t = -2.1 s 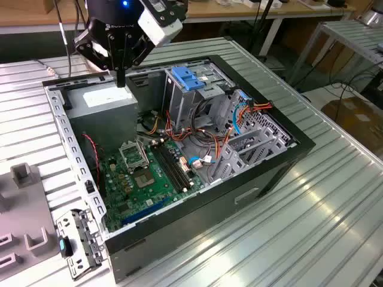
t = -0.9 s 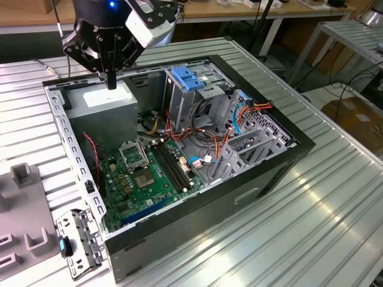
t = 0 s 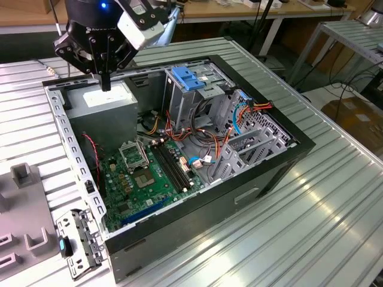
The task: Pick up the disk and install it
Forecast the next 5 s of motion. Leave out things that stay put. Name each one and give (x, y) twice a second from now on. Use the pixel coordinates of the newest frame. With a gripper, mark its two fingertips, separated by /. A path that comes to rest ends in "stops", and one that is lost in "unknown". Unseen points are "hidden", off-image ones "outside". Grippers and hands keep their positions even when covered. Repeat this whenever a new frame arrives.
gripper: (107, 88)/(106, 89) (103, 89)/(103, 89) (100, 90)/(99, 90) (97, 91)/(96, 91) (92, 92)/(92, 92) (88, 93)/(88, 93) (84, 94)/(84, 94) (81, 95)/(80, 95) (75, 97)/(75, 97) (71, 98)/(70, 98) (66, 99)/(66, 99)

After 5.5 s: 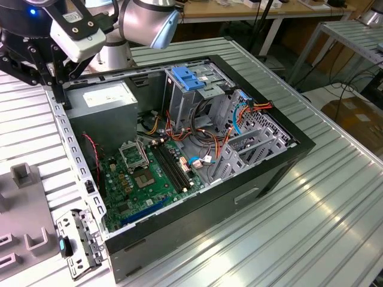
gripper: (62, 100)/(61, 100) (57, 101)/(57, 101) (50, 102)/(50, 102) (50, 102)/(49, 103) (44, 104)/(44, 104) (38, 105)/(38, 105) (33, 106)/(32, 106) (28, 107)/(27, 107) (24, 108)/(23, 108) (18, 109)/(17, 109) (11, 111)/(11, 111)

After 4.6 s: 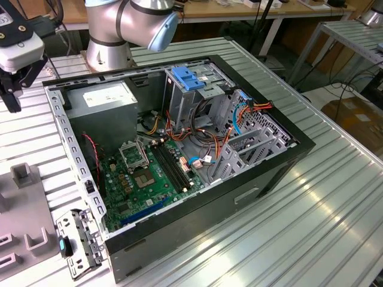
gripper: (16, 110)/(15, 110) (10, 111)/(10, 111) (5, 112)/(5, 112) (0, 113)/outside outside outside outside outside outside outside outside

